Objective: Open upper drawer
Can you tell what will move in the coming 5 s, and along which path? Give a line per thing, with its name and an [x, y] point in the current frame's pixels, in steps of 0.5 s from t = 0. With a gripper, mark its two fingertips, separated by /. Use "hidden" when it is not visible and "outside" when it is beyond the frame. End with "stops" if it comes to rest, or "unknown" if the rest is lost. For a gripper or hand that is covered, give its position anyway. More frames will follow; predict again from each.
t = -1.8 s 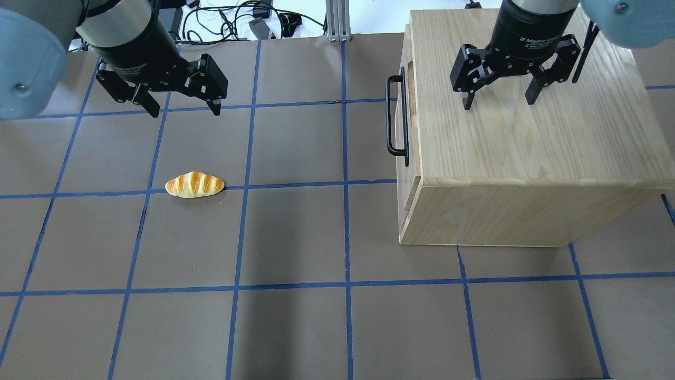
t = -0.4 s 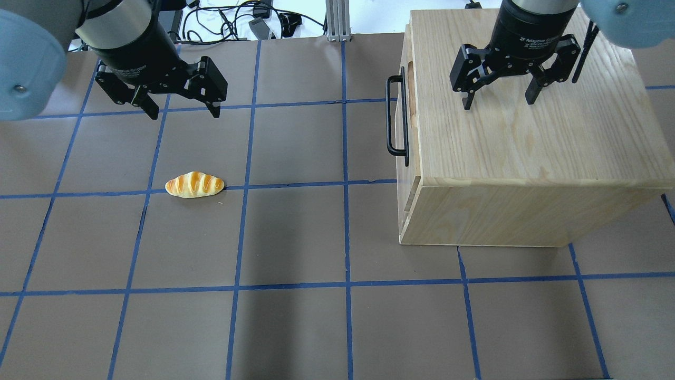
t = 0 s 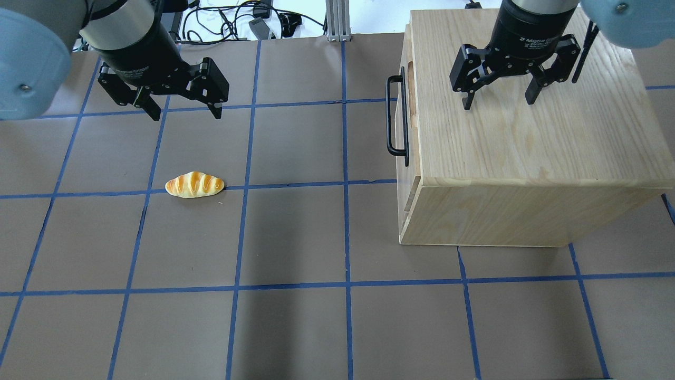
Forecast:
wooden upper drawer with black handle: [462, 117] [462, 117] [462, 117] [462, 117] [462, 117] [462, 117] [462, 117] [462, 117] [462, 117] [459, 117] [448, 117]
robot's left gripper: [163, 116]/[219, 115] [194, 117]/[247, 108] [271, 120]/[320, 104] [322, 128]/[368, 112] [338, 131]/[384, 116] [348, 138]/[394, 124] [351, 139]/[396, 126] [353, 141]/[398, 129] [352, 140]/[397, 130] [341, 130]/[386, 122] [332, 126]/[377, 117]

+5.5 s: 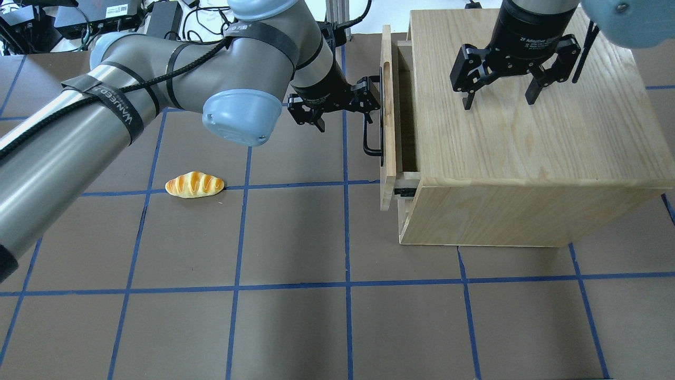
wooden upper drawer with black handle: [438, 117] [417, 117] [396, 117] [379, 117] [373, 119] [367, 120] stops
robot's left gripper: [325, 127]/[369, 119] [315, 126]/[358, 119] [288, 129]/[331, 124] [266, 129]/[309, 124] [256, 129]/[299, 123] [253, 129]/[296, 123] [246, 126]/[290, 120] [197, 121]/[243, 115] [120, 117]/[174, 119] [128, 119]/[184, 120] [133, 117]/[189, 117]

